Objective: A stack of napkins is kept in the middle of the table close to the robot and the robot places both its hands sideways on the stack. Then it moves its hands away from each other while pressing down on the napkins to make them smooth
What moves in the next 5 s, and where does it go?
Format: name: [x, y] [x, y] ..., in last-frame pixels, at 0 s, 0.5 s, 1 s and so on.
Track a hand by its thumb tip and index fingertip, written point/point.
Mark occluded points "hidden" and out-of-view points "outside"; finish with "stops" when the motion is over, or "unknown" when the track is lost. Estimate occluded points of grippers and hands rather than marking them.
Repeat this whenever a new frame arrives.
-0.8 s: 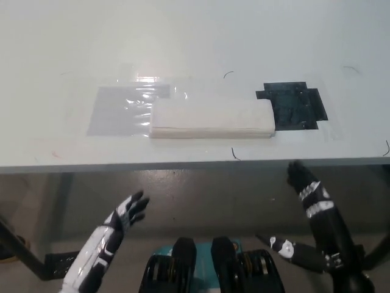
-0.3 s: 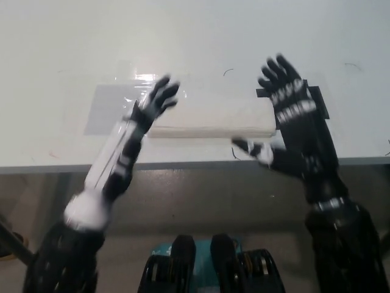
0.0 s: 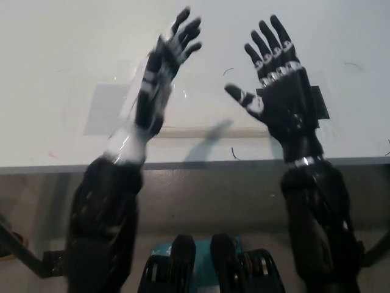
stack of white napkins: [212, 118] [212, 118] [212, 118] [212, 118] [212, 118] [212, 119] [213, 121] [218, 119] stops
left robot hand: [161, 37]/[188, 9] [174, 4]/[193, 0] [175, 1]/[194, 1] [180, 15]/[191, 23] [185, 40]/[189, 51] [183, 55]/[186, 63] [163, 65]/[166, 70] [103, 69]/[112, 75] [84, 72]/[96, 75] [90, 100]/[105, 93] [86, 167]/[107, 138]
right robot hand: [226, 87]/[246, 45] [220, 35]/[232, 23] [204, 31]/[218, 25] [197, 59]/[208, 49] [192, 90]/[203, 77] [188, 97]/[202, 88] [200, 92]/[215, 87] [238, 84]/[252, 79] [264, 72]/[275, 69] [287, 98]/[293, 69] [296, 169]/[314, 126]

